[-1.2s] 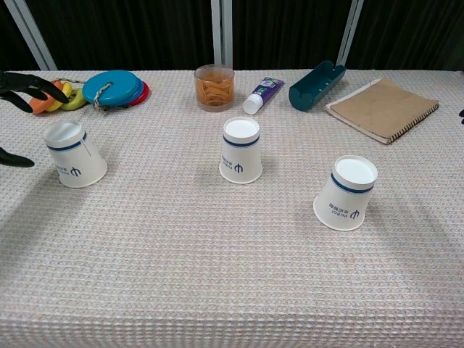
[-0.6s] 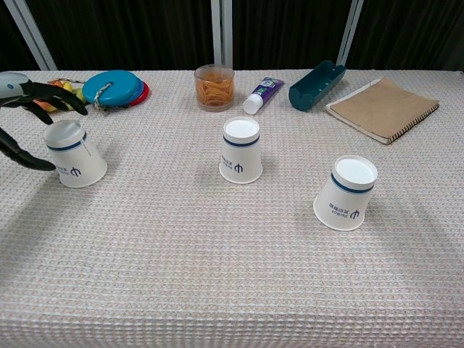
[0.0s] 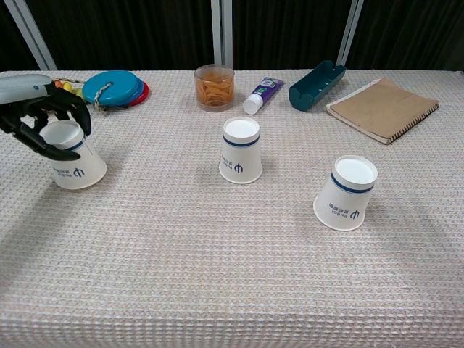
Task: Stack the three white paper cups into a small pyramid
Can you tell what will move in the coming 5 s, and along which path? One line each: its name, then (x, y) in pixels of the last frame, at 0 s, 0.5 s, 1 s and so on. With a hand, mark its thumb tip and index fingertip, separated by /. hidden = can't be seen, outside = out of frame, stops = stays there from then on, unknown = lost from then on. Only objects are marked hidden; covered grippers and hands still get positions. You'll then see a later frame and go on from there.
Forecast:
white paper cup: (73, 155) (126, 136) (166, 143) (183, 146) (191, 148) stops
white paper cup: (345, 194) (345, 194) (345, 194) (345, 194) (345, 194) (345, 194) (345, 194) (345, 194) (345, 193) (347, 190) (350, 178)
left robot hand: (79, 157)/(88, 133) (131, 138)/(140, 115) (174, 145)/(183, 124) (192, 147)/(200, 127) (200, 150)/(210, 129) (201, 153)/(216, 127) (197, 156)/(219, 120) (158, 140)/(184, 93) (66, 117)/(92, 59) (7, 122)/(34, 57) outside
right robot hand: outside outside outside outside outside outside outside outside (423, 169)/(373, 110) (363, 189)/(320, 145) (368, 179)/(335, 150)

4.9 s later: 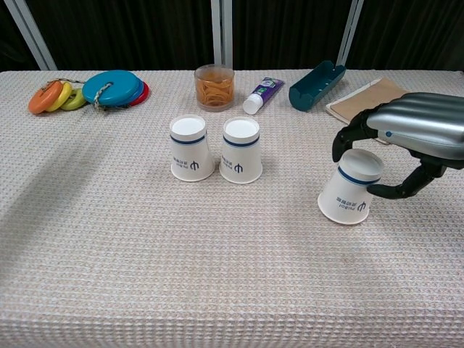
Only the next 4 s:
white paper cup: (351, 187) (297, 115) (227, 90) (207, 99) (212, 101) stops
right robot hand: (368, 189)/(336, 159) (314, 113)/(279, 70) (236, 85)/(204, 50) (211, 94)/(182, 70) (215, 96)/(187, 74) (215, 95)/(182, 72) (221, 93)/(179, 60) (306, 48)/(279, 0) outside

